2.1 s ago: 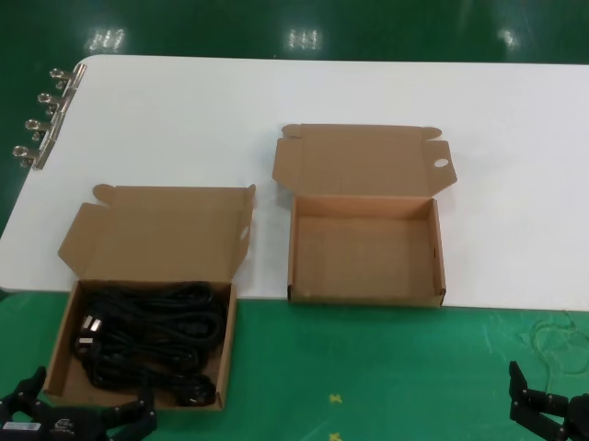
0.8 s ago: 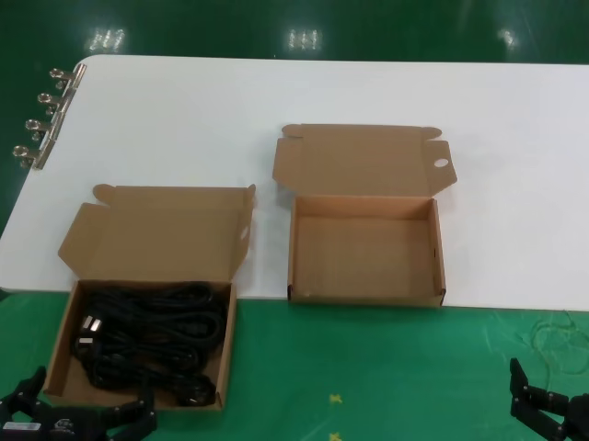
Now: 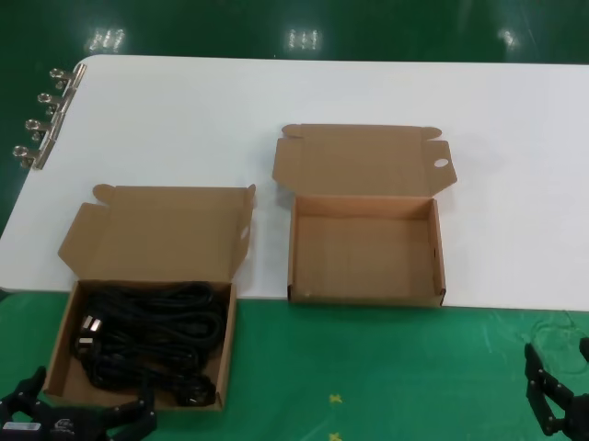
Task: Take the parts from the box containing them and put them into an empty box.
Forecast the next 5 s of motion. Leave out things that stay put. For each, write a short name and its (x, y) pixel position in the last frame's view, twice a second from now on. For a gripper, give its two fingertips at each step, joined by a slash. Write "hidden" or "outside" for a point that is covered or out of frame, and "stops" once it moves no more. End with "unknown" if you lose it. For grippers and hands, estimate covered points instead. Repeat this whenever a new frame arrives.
bundled black power cord: (154, 322) (154, 322) (154, 322) (154, 322) (154, 322) (154, 322) (154, 322) (154, 322) (154, 322) (154, 317) (163, 306)
left gripper: (41, 367)/(146, 377) (49, 363)/(152, 376) (89, 329)/(183, 372) (127, 297)/(181, 377) (146, 290)/(156, 384) (154, 277)/(152, 361) (156, 283)/(152, 350) (156, 296)/(154, 341) (156, 310)/(155, 333) (155, 312)/(154, 324) (164, 299)/(162, 311)
right gripper: (528, 345)/(584, 339) (544, 341)/(566, 338) (553, 339)/(559, 338) (553, 339)/(559, 338) (553, 339)/(559, 339) (553, 339)/(559, 338) (553, 339)/(559, 338) (553, 339)/(559, 338) (553, 339)/(559, 338) (540, 341)/(572, 337) (523, 347)/(587, 342)

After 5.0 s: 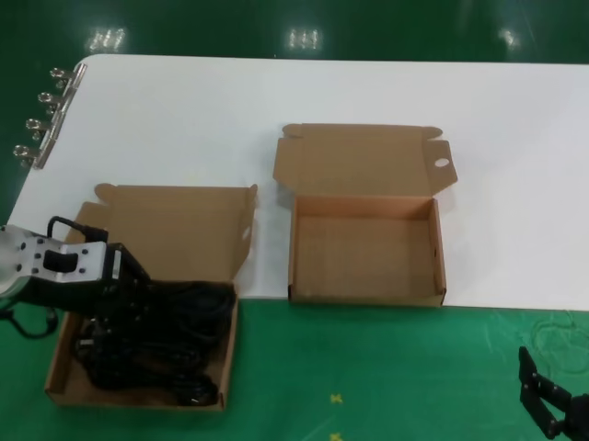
bundled black power cord: (163, 306) (200, 284) (306, 253) (369, 242) (377, 244) (374, 265) stops
left gripper: (164, 299)/(162, 311) (207, 273)/(205, 284) (309, 242)/(308, 252) (372, 232)/(371, 243) (379, 224)/(378, 240) (361, 207)/(363, 251) (323, 221)/(345, 273) (285, 235)/(327, 295) (239, 256)/(301, 317) (164, 303)/(243, 340) (91, 342)/(186, 366)
right gripper: (523, 347)/(587, 342) (514, 357)/(587, 353) (513, 361)/(587, 357) stops

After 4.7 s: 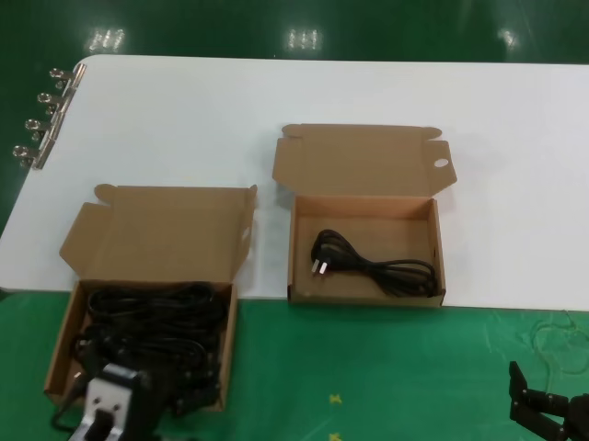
left gripper: (123, 323)/(214, 349) (70, 355)/(167, 377) (63, 357)/(163, 376) (57, 359)/(158, 376) (52, 362)/(154, 376) (45, 365)/(150, 376) stops

